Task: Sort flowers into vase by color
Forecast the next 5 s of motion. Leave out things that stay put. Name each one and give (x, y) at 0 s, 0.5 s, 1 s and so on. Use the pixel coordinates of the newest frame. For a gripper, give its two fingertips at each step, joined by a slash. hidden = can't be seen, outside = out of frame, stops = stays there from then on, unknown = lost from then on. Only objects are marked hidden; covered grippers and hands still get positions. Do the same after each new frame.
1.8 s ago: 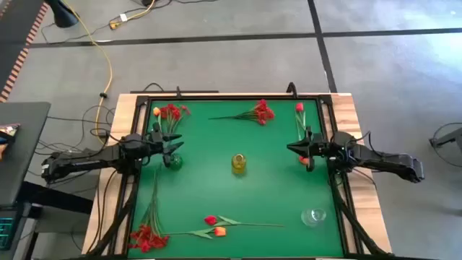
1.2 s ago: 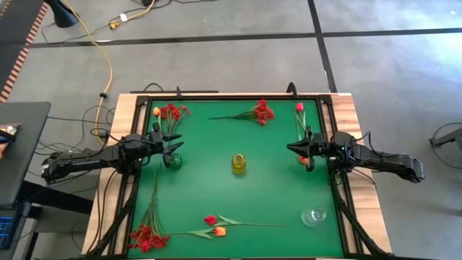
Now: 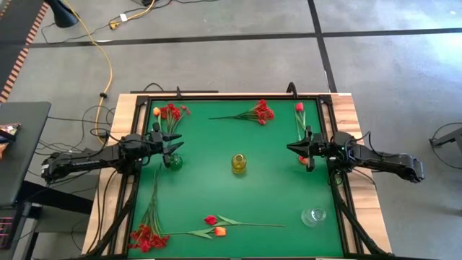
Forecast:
red flower bunch: (251, 113) (251, 113) (251, 113) (251, 113) (251, 113) (251, 113) (251, 113) (251, 113) (251, 113) (249, 107) (256, 95)
robot's left gripper: (182, 137)/(184, 143) (182, 137)/(184, 143) (183, 140)/(184, 141) (180, 132)/(181, 133) (183, 117)/(186, 121) (216, 100)/(219, 104) (230, 105)/(233, 110) (224, 109)/(227, 117) (221, 116)/(223, 123) (220, 117)/(220, 118) (227, 112)/(227, 112)
robot's right gripper: (287, 148)/(287, 146) (287, 148)/(287, 146) (287, 146)/(287, 144) (290, 132)/(291, 131) (287, 126)/(287, 125) (277, 125)/(278, 124) (275, 131)/(275, 129) (272, 134)/(272, 132) stops

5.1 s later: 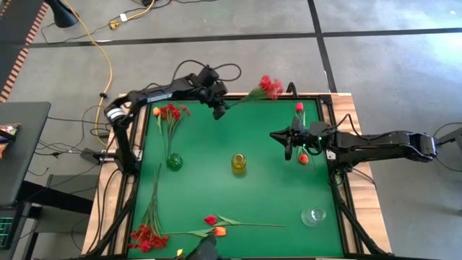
red flower bunch: (258, 92) (243, 78) (212, 77) (184, 89) (177, 108) (197, 110) (212, 105) (226, 100) (238, 96) stops
robot's left gripper: (229, 109)/(229, 109) (219, 109)/(219, 109) (208, 118)/(208, 118) (186, 133)/(186, 133) (182, 143)/(182, 143) (183, 135)/(183, 135) (189, 125)/(189, 125) (211, 125)/(211, 125) (220, 126)/(220, 126) stops
robot's right gripper: (269, 135)/(270, 134) (269, 133)/(269, 132) (267, 130)/(267, 128) (258, 129)/(259, 128) (242, 132)/(242, 130) (235, 131)/(235, 129) (218, 127)/(219, 122) (216, 124)/(216, 114) (216, 127)/(216, 117) (219, 120)/(219, 116) (220, 119)/(220, 118)

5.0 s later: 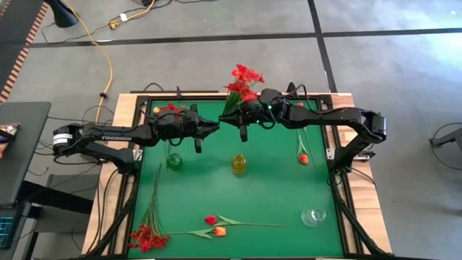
red flower bunch: (240, 93) (247, 95) (249, 116) (245, 124) (245, 125) (249, 125) (254, 127) (250, 131) (246, 133) stops
robot's left gripper: (219, 125)/(220, 127) (204, 117)/(207, 124) (201, 116)/(204, 123) (201, 118)/(203, 125) (200, 117)/(203, 123) (200, 116)/(202, 123) (200, 116)/(202, 122) (198, 117)/(201, 123) (180, 120)/(186, 122) (170, 134)/(175, 135) (167, 139)/(173, 140)
robot's right gripper: (220, 119)/(220, 118) (234, 124)/(234, 123) (239, 144)/(239, 143) (235, 149)/(236, 148) (238, 150)/(238, 149) (240, 149)/(241, 148) (241, 151)/(242, 146) (242, 158)/(245, 149) (253, 158)/(255, 148) (264, 160)/(266, 150) (264, 161)/(266, 151)

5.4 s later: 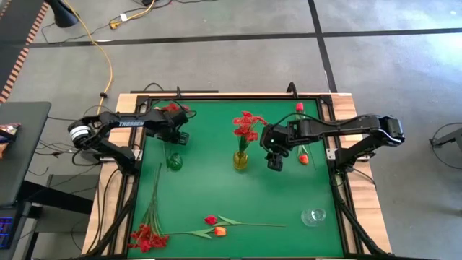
red flower bunch: (171, 124) (178, 112) (185, 92) (190, 75) (191, 99) (203, 126) (216, 131) (228, 131) (238, 133) (243, 137) (246, 139)
robot's left gripper: (170, 139)/(174, 141) (173, 136)/(174, 136) (186, 111)/(186, 111) (193, 94)/(193, 94) (198, 120)/(198, 121) (217, 142)/(217, 142) (235, 145)/(235, 146) (238, 141)/(238, 142) (239, 144)/(239, 145) (241, 146)/(241, 146) (243, 150)/(243, 150)
robot's right gripper: (265, 158)/(267, 148) (265, 157)/(267, 147) (264, 157)/(266, 147) (267, 158)/(269, 148) (279, 172)/(285, 163) (285, 172)/(289, 160) (276, 167)/(280, 156) stops

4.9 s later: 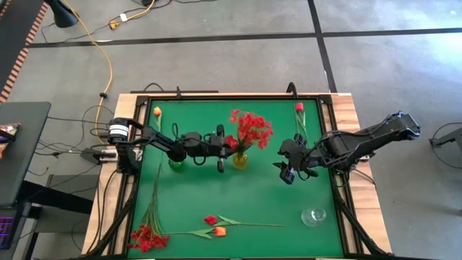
red flower bunch: (245, 138) (247, 142) (248, 145) (248, 151) stops
robot's left gripper: (243, 149)/(243, 149) (243, 150)/(243, 150) (243, 150)/(243, 155) (243, 154)/(242, 160) (230, 152)/(230, 159) (198, 160)/(199, 166) (162, 179)/(167, 183) (157, 184)/(163, 187) stops

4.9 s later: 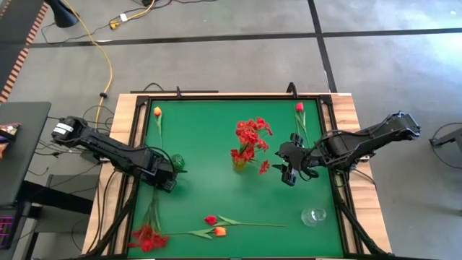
red flower bunch: (149, 221) (148, 221) (145, 220) (148, 216) (157, 208) (169, 181) (184, 150) (200, 118) (210, 101) (219, 89) (224, 88)
robot's left gripper: (155, 186)/(161, 189) (157, 187)/(159, 188) (158, 187)/(158, 187) (160, 179)/(160, 179) (163, 170)/(163, 170) (159, 161)/(159, 161) (163, 129)/(163, 129) (155, 85)/(155, 85) (176, 67)/(176, 67) (185, 59)/(185, 59) (199, 62)/(199, 62)
robot's right gripper: (273, 166)/(276, 155) (273, 166)/(276, 154) (274, 166)/(276, 155) (274, 166)/(276, 155) (273, 166)/(275, 155) (268, 168)/(268, 156) (263, 168)/(261, 154) (256, 158)/(256, 144) (256, 136)/(259, 121) (258, 108)/(263, 93) (250, 98)/(254, 84)

